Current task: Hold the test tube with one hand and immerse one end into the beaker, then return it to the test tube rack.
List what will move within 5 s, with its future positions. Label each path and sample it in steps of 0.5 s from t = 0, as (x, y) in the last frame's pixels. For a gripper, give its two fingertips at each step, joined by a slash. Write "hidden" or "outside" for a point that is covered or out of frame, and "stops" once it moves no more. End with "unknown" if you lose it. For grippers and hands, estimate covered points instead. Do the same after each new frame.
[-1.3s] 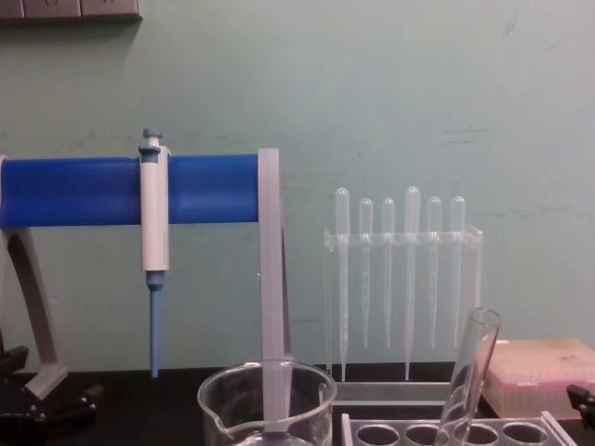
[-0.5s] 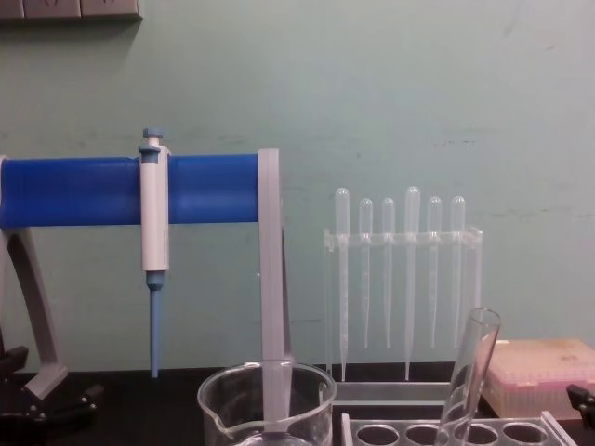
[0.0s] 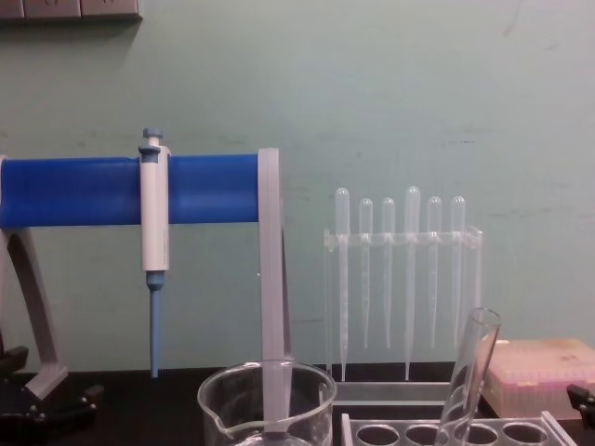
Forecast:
glass test tube with liquid: (456, 416) (456, 416) (456, 416) (456, 416) (456, 416) (457, 416) (457, 416) (457, 414) (456, 400) (455, 386) (453, 362)
robot's right gripper: (578, 396)/outside (566, 360)/outside (578, 319)/outside (581, 404)/outside (536, 409)/(554, 348) (470, 408)/(491, 348) (439, 411)/(465, 352) (442, 399)/(461, 356) (453, 384)/(460, 367) (454, 381)/(460, 366) (452, 311)/(459, 299)

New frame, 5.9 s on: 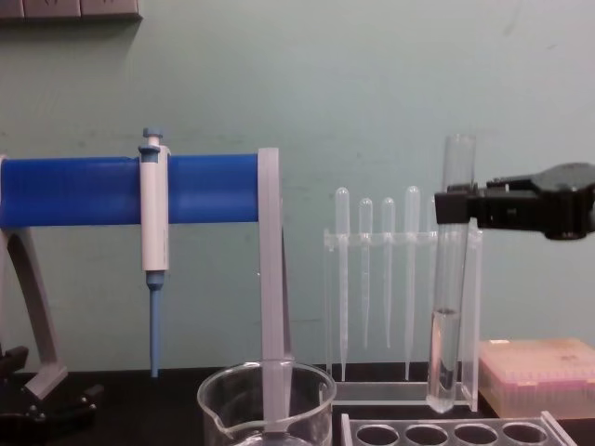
glass test tube with liquid: (450, 274) (447, 242) (446, 237) (446, 238) (446, 239) (446, 239) (446, 239) (446, 239) (447, 233) (431, 219) (350, 196)
robot's right gripper: (445, 212)/(453, 204) (443, 172)/(450, 166) (443, 174)/(451, 168) (443, 175)/(451, 169) (443, 175)/(451, 169) (443, 175)/(451, 169) (443, 175)/(451, 169) (443, 175)/(451, 169) (443, 175)/(451, 169) (439, 154)/(447, 148) (339, 125)/(349, 121)

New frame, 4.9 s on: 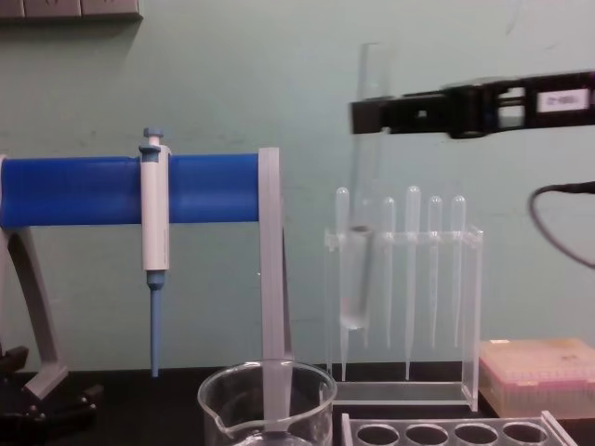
glass test tube with liquid: (364, 187) (295, 234) (280, 294) (280, 348) (278, 365) (276, 381) (275, 395) stops
robot's right gripper: (361, 122)/(371, 117) (286, 167)/(297, 162) (270, 226)/(281, 219) (269, 288)/(280, 278) (273, 315)/(285, 305) (267, 329)/(278, 316) (261, 348)/(273, 336) stops

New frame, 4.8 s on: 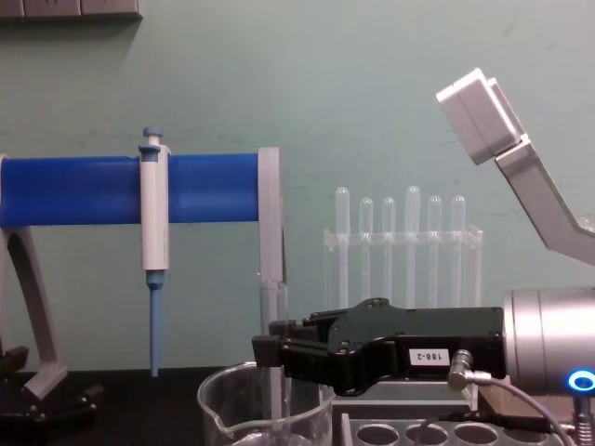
glass test tube with liquid: (276, 398) (276, 398) (276, 398) (276, 398) (276, 398) (276, 398) (276, 398) (276, 398) (276, 398) (274, 394) (268, 381)

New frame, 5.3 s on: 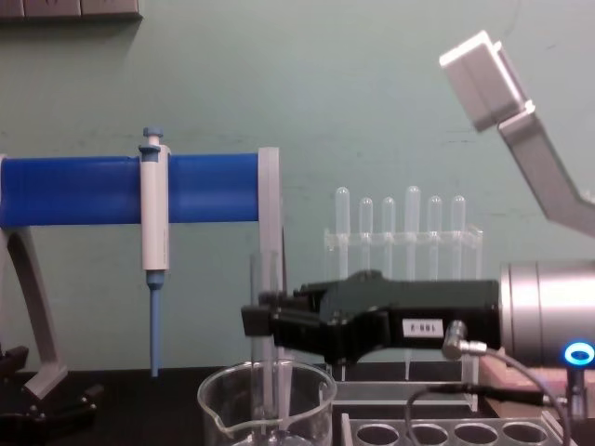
glass test tube with liquid: (265, 374) (273, 300) (297, 246) (333, 207) (416, 244) (450, 286) (456, 319) (457, 343) (453, 369) (448, 387) (446, 396)
robot's right gripper: (252, 320)/(264, 308) (262, 238)/(273, 228) (282, 160)/(293, 154) (333, 143)/(342, 137) (428, 180)/(435, 171) (448, 227)/(455, 218) (455, 256)/(462, 246) (454, 279)/(461, 269) (446, 313)/(454, 301) (439, 340)/(447, 327) (436, 358)/(444, 344)

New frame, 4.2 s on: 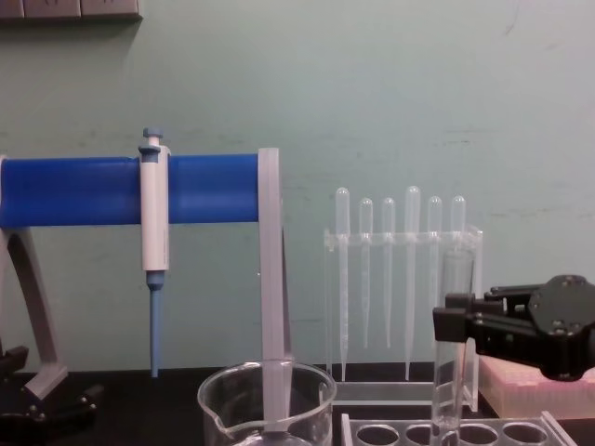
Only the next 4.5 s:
glass test tube with liquid: (450, 381) (447, 391) (445, 400) (442, 409) (442, 413) stops
robot's right gripper: (442, 325)/(450, 313) (437, 349)/(445, 335) (436, 362)/(444, 348) (430, 366)/(444, 340) (425, 299)/(458, 259) (492, 254)/(557, 237) (535, 306)/outside (530, 318)/outside stops

